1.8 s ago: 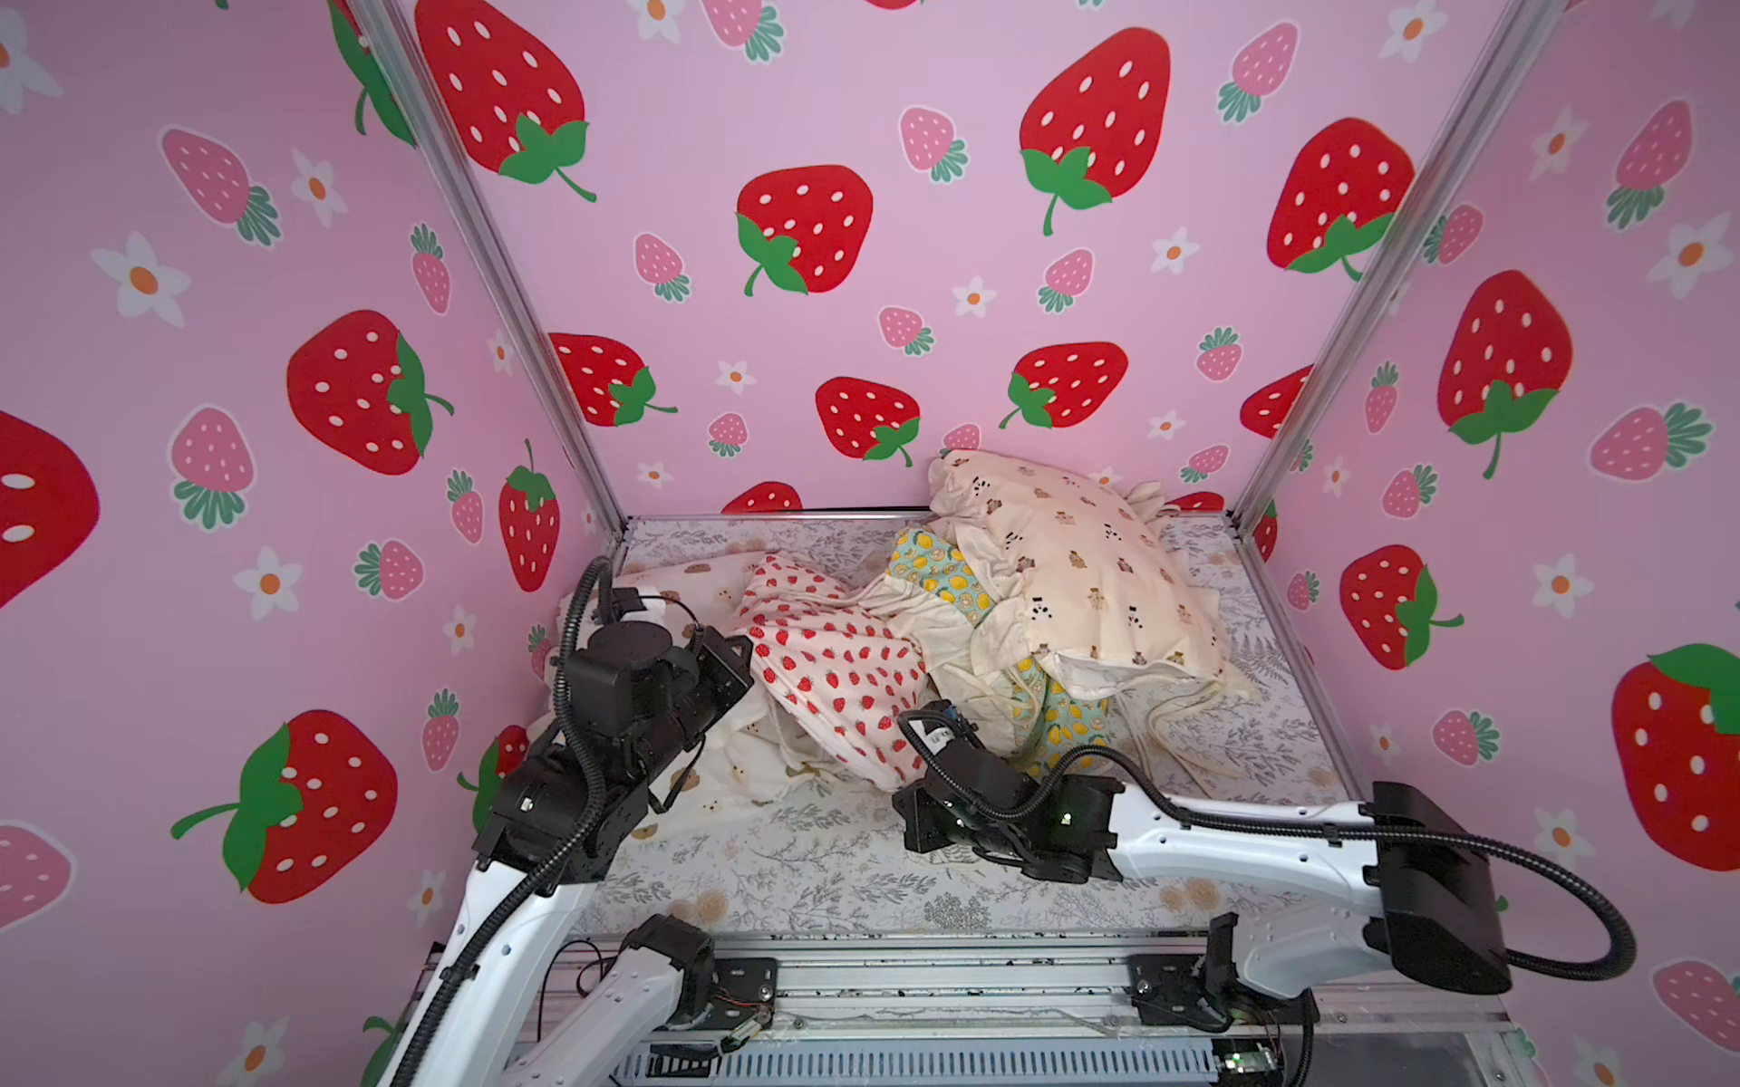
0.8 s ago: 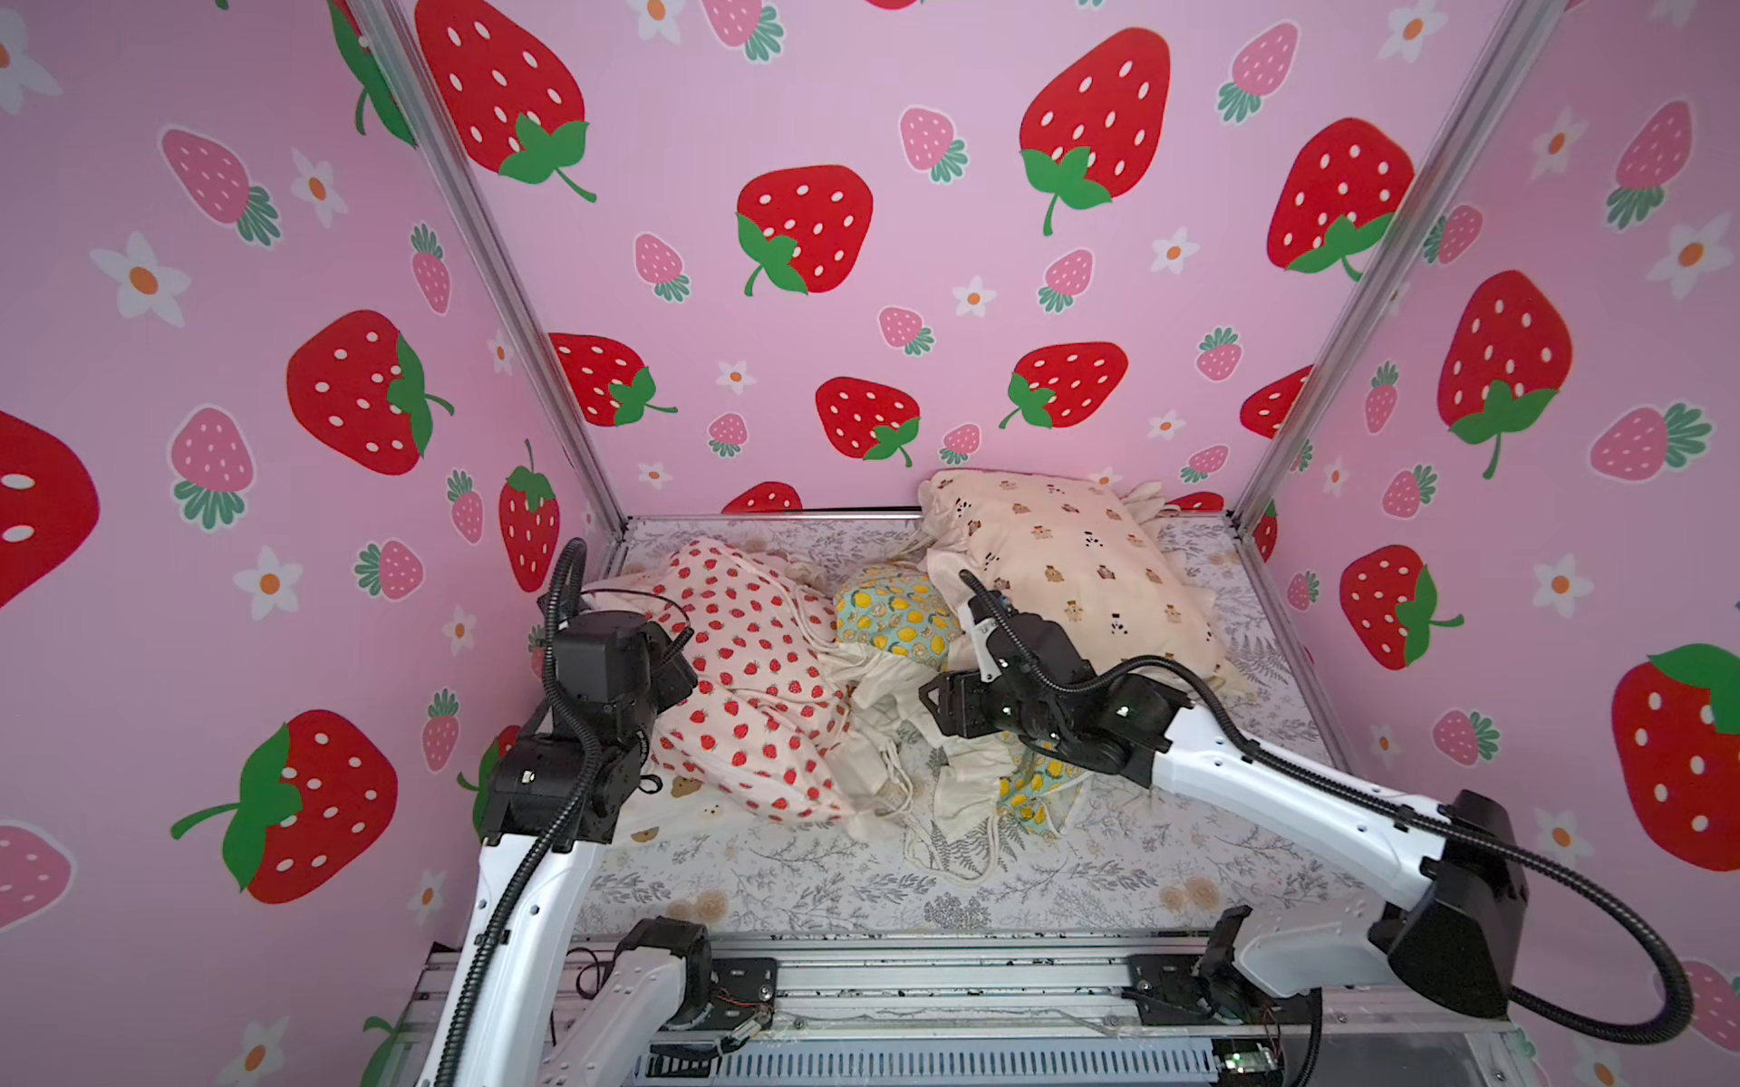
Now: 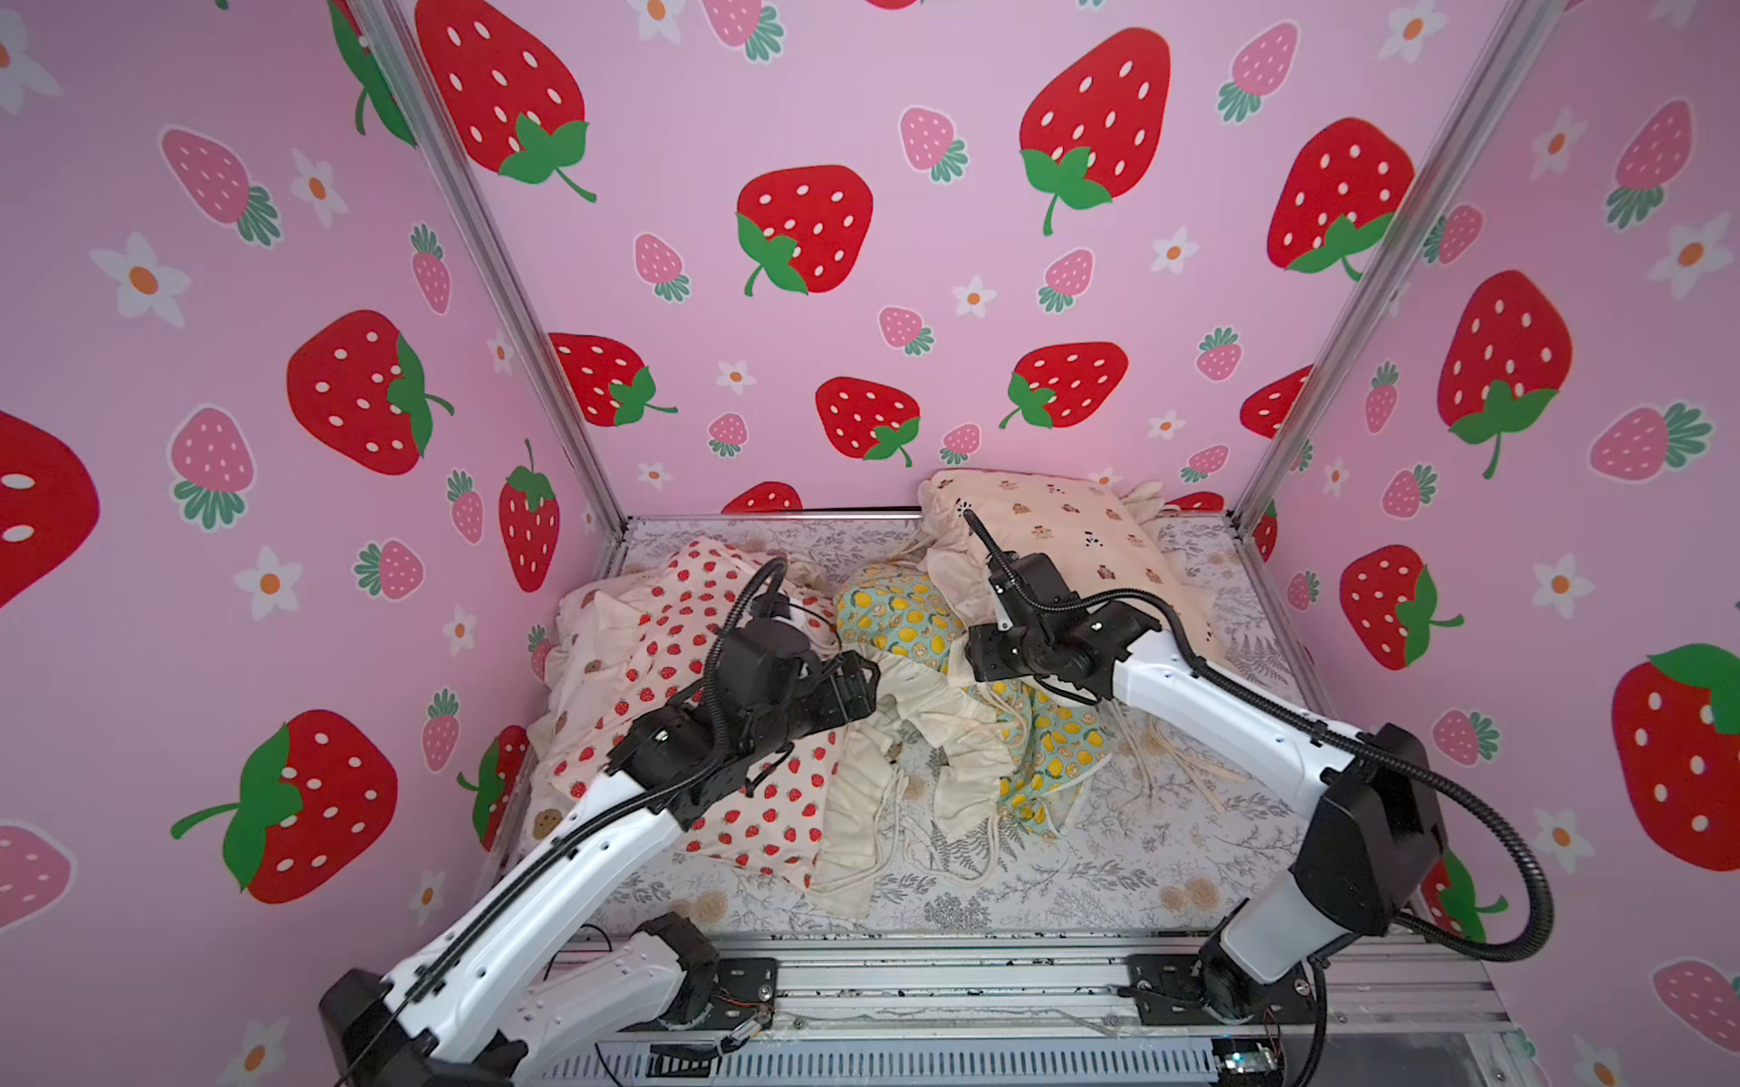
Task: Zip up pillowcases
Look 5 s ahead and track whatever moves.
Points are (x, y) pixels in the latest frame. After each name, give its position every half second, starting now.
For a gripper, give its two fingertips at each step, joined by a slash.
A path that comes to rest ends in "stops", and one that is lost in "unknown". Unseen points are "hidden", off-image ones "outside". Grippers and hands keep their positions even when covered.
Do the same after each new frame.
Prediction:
lemon print pillow: (965, 690) (973, 689) (969, 685) (941, 679) (923, 678) (917, 675) stops
robot's left gripper: (817, 688)/(876, 670) (899, 655)/(939, 635) (876, 598)/(878, 597) (830, 622)/(880, 591) (885, 778)/(943, 763) (912, 789)/(951, 773) (934, 766)/(938, 764) (918, 736)/(920, 735) stops
robot's right gripper: (969, 650)/(1007, 645) (1008, 635)/(1024, 634) (1092, 635)/(1106, 637) (1099, 651)/(1140, 653) (1046, 749)/(1089, 742) (1015, 803)/(1051, 795) (1004, 816)/(1031, 808) (982, 818)/(1009, 805) (964, 795)/(985, 780) stops

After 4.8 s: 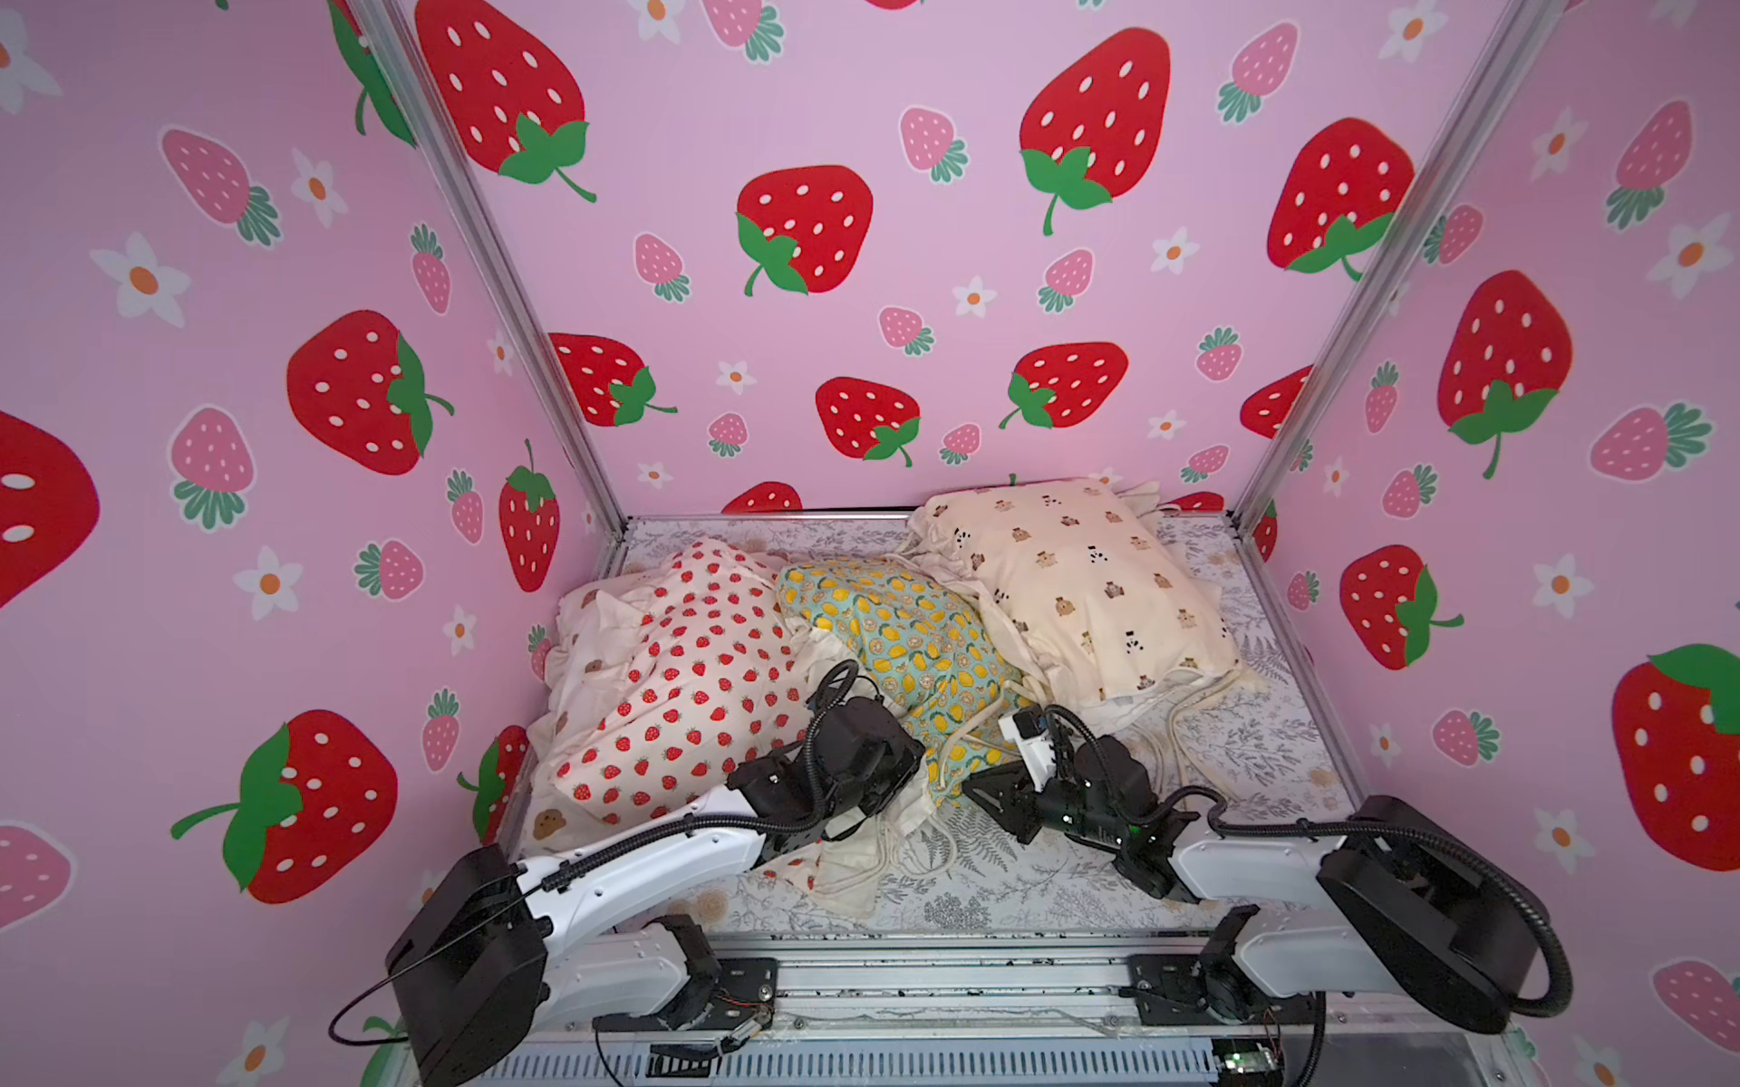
robot's left gripper: (920, 748)/(921, 746) (919, 747)/(920, 745) (918, 744)/(919, 742) (919, 744)/(920, 743) (918, 743)/(918, 741) (915, 740)/(915, 739) (906, 740)/(907, 738) (917, 764)/(939, 744) (915, 797)/(945, 771) (923, 762)/(924, 761) (921, 761)/(922, 760)

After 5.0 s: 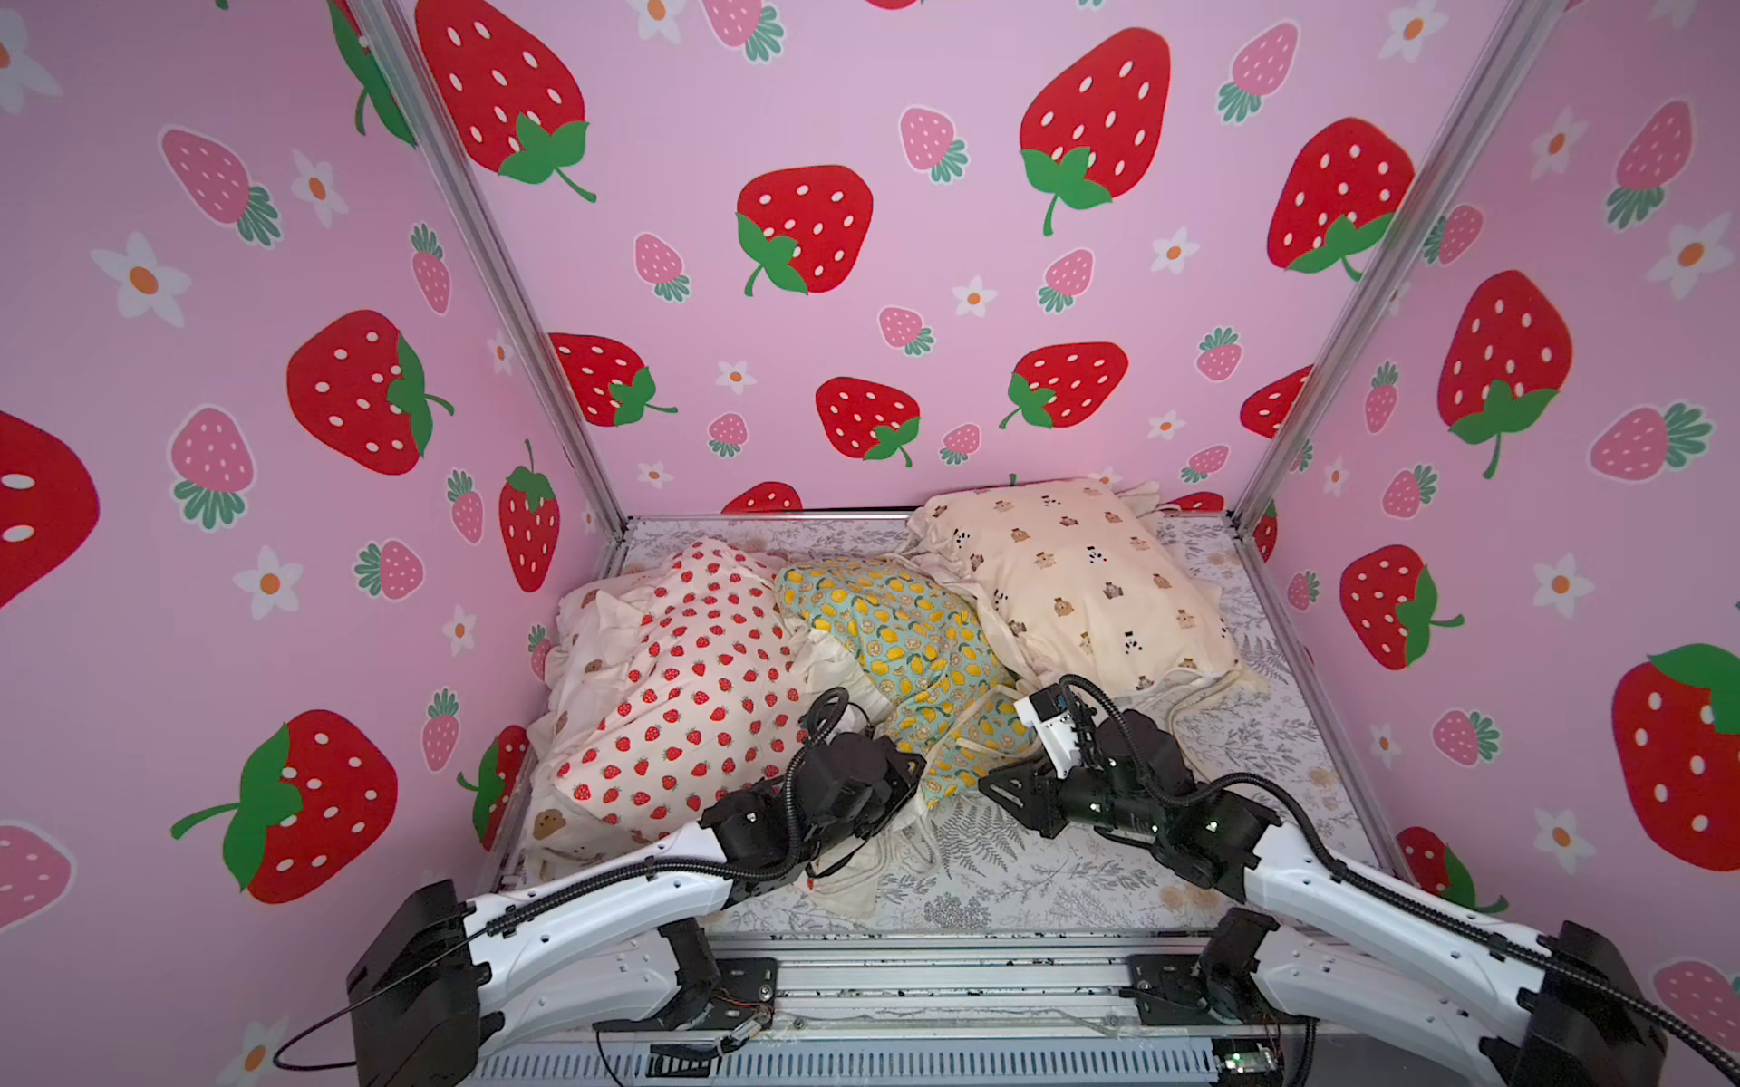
lemon print pillow: (903, 669) (902, 668) (900, 666) (900, 666) (900, 666) (899, 666) (889, 664) (852, 651) (814, 638) (791, 651) (790, 669)
cream animal print pillow: (1079, 595) (1079, 595) (1079, 595) (1079, 595) (1079, 595) (1079, 595) (1076, 596) (1052, 600) (1028, 604) (1011, 613) (1009, 617)
robot's left gripper: (921, 761)/(922, 760) (922, 758)/(923, 756) (924, 755)/(924, 754) (924, 756)/(925, 755) (924, 756)/(925, 755) (924, 756)/(925, 754) (914, 745)/(915, 744) (834, 661)/(835, 660) (720, 534)/(722, 532) (639, 650)/(680, 615) (759, 635)/(816, 620)
robot's right gripper: (978, 787)/(989, 779) (964, 820)/(977, 811) (943, 806)/(960, 796) (940, 793)/(955, 783) (941, 788)/(952, 780) (947, 785)/(950, 782) (958, 777)/(959, 777) (976, 755)/(978, 755) (921, 727)/(923, 727) (895, 747)/(916, 743) (1020, 722)/(1058, 727)

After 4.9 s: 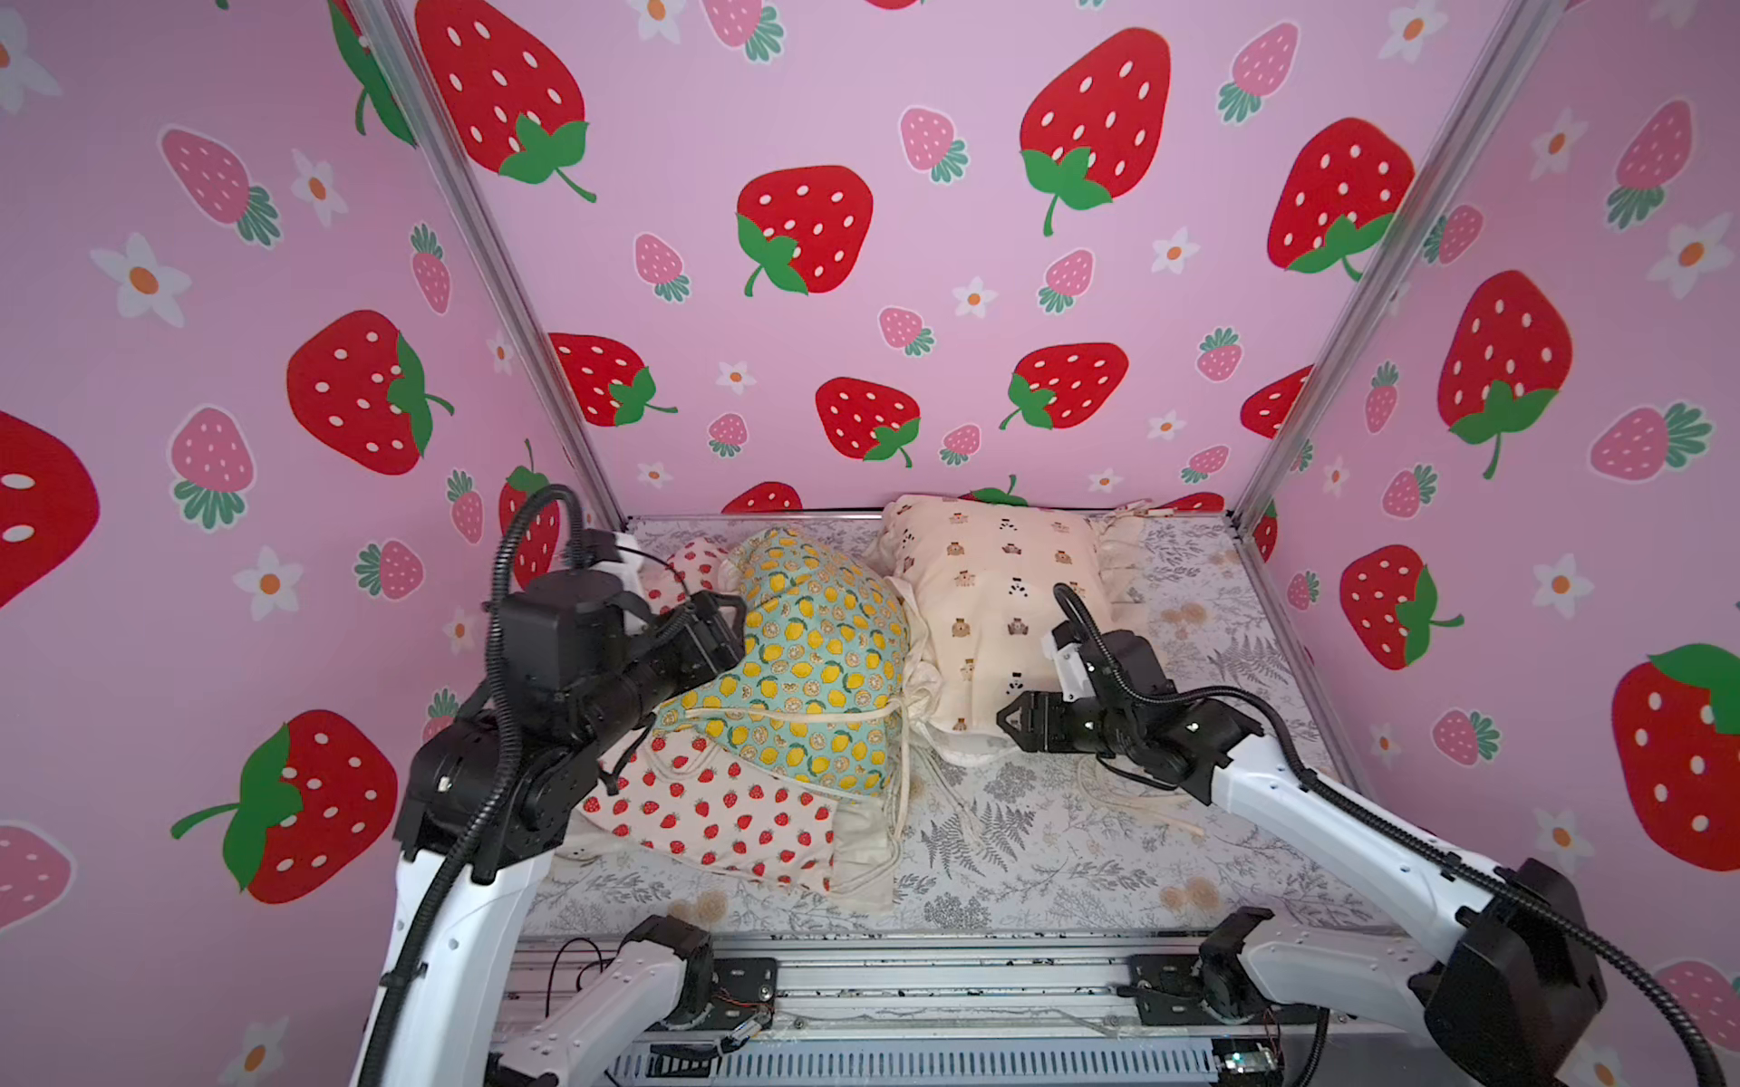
robot's left gripper: (687, 630)/(745, 604) (934, 691)/(981, 696) (918, 683)/(958, 685) (929, 683)/(931, 683) (955, 663)/(956, 662) (989, 634)/(990, 634) stops
robot's right gripper: (997, 720)/(1034, 721) (1061, 719)/(1101, 729) (1074, 709)/(1113, 721) (1081, 709)/(1118, 720) (1063, 706)/(1101, 713) (1026, 738)/(1053, 741) (1018, 730)/(1035, 733) (1002, 712)/(1016, 718) (1004, 702)/(1015, 707) (1007, 698)/(1017, 703) (1009, 687)/(1021, 694)

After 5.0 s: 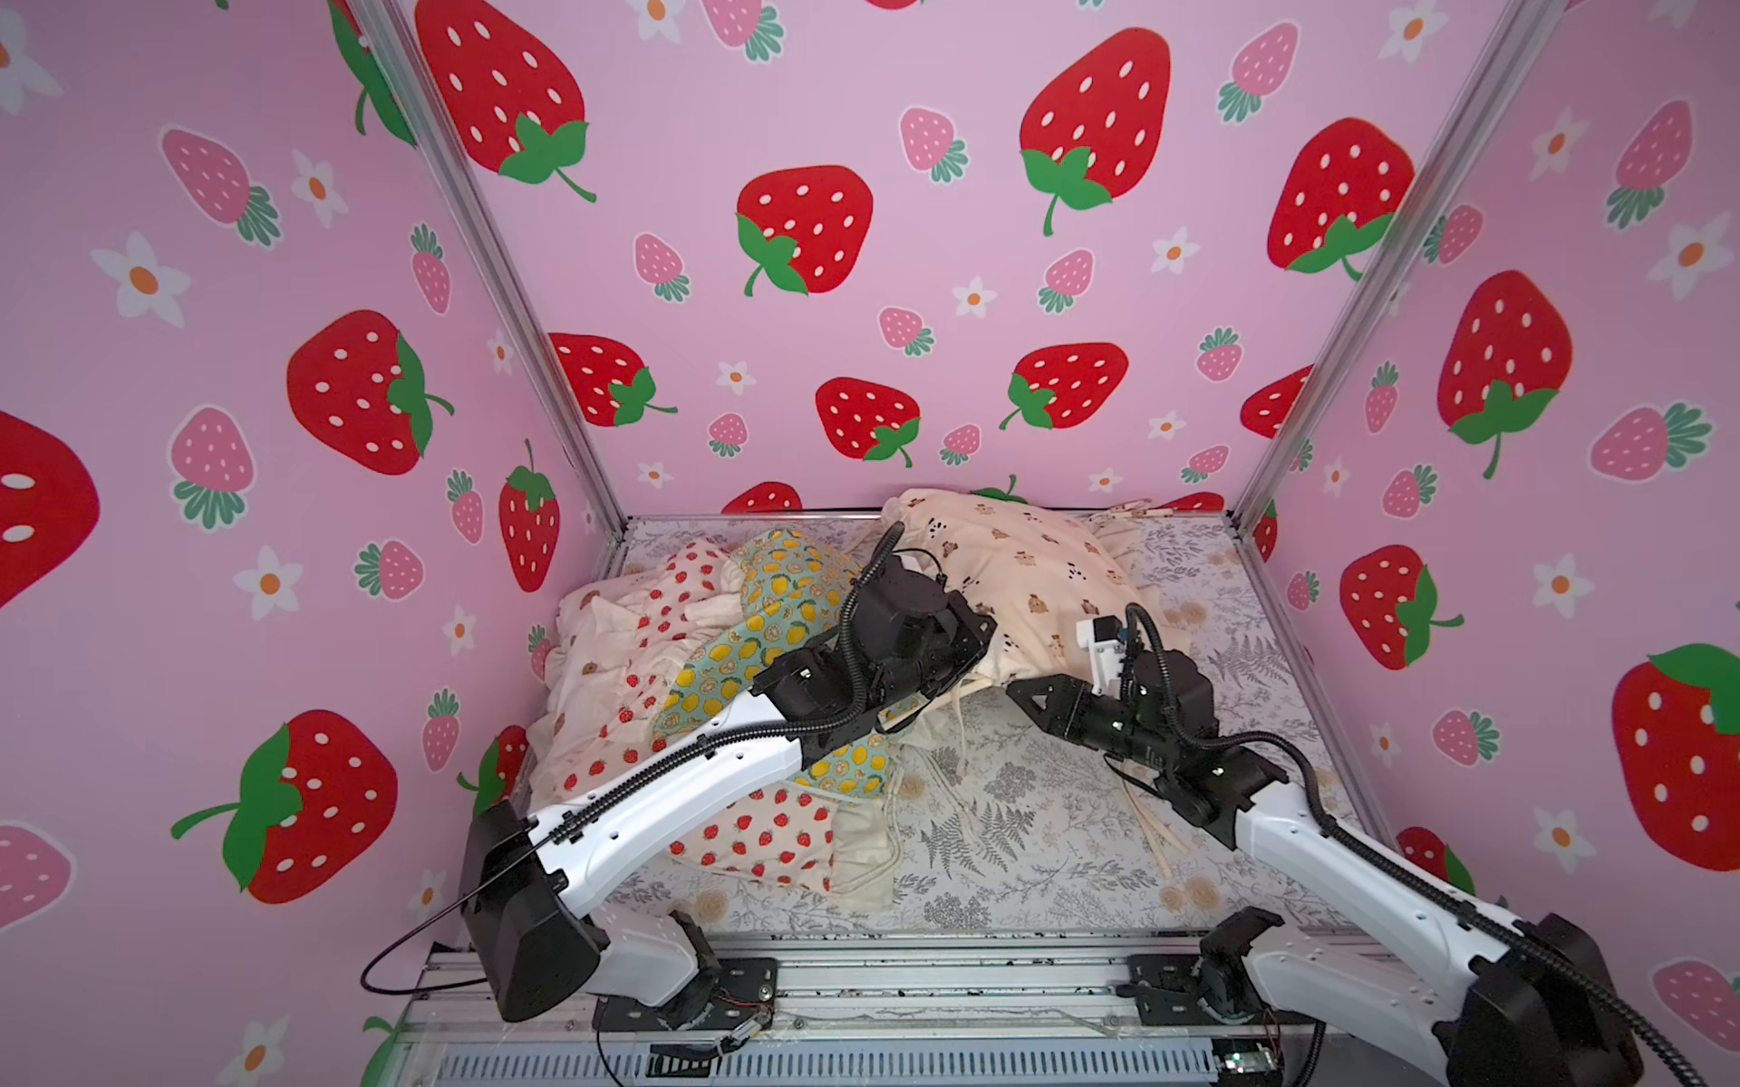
robot's left gripper: (995, 623)/(995, 623) (992, 621)/(993, 620) (991, 620)/(992, 620) (991, 620)/(992, 619) (978, 619)/(978, 618) (959, 609)/(959, 608) (960, 618)/(961, 617) stops
robot's right gripper: (1009, 687)/(1021, 694) (1016, 676)/(1026, 681) (1016, 685)/(1026, 689) (1007, 690)/(1013, 692) (1011, 693)/(1012, 693) (1017, 698)/(1021, 700) (984, 693)/(994, 698) (972, 696)/(983, 703) (969, 686)/(977, 692) (974, 688)/(978, 691) (984, 696)/(987, 697)

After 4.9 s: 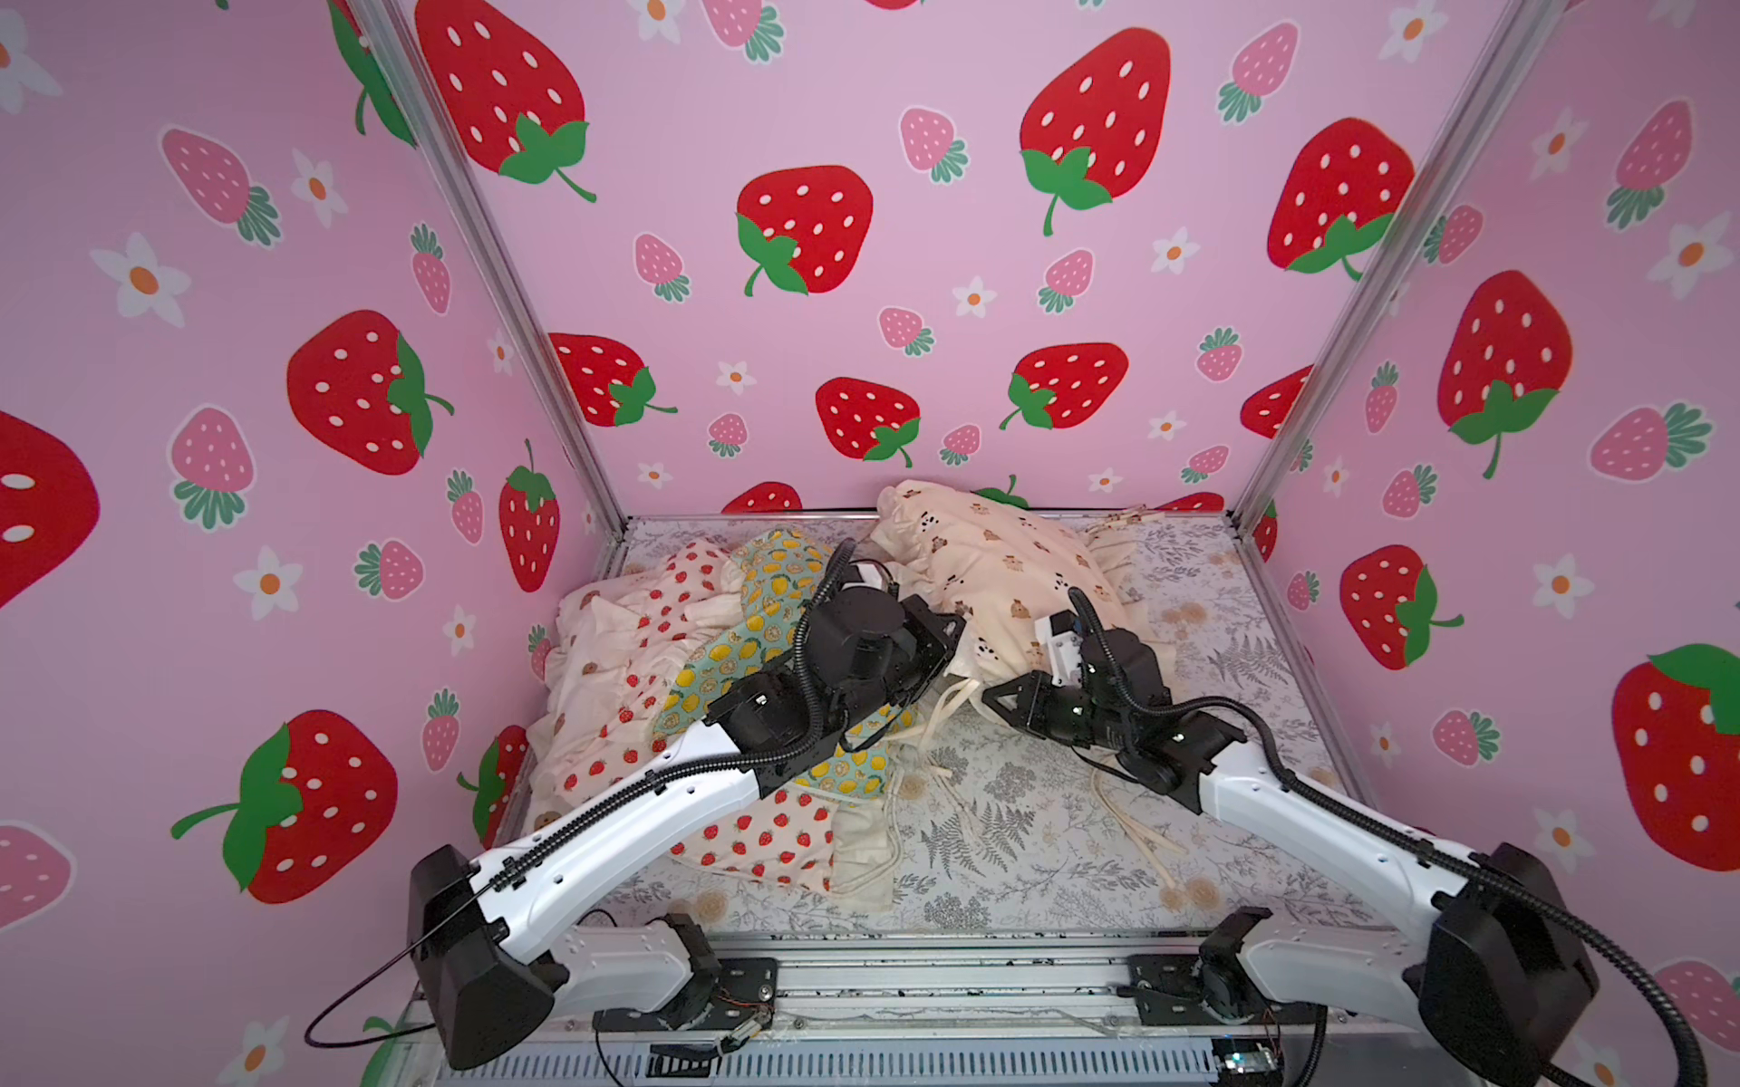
cream animal print pillow: (992, 595) (990, 602) (988, 610) (987, 619) (989, 629) (990, 637) (993, 640) stops
robot's left gripper: (963, 621)/(964, 620) (949, 627)/(950, 626) (916, 623)/(917, 622) (916, 631)/(917, 630) (873, 713)/(893, 698) (888, 756)/(939, 731) (915, 717)/(931, 705) (924, 709)/(926, 707) stops
robot's right gripper: (984, 695)/(986, 697) (990, 696)/(992, 696) (1017, 715)/(1018, 715) (980, 714)/(992, 717) (990, 716)/(1017, 724) (1000, 724)/(1026, 730) (995, 734)/(1023, 740) (968, 750)/(987, 759) (957, 748)/(966, 755) (952, 743)/(958, 749) (943, 732)/(947, 739)

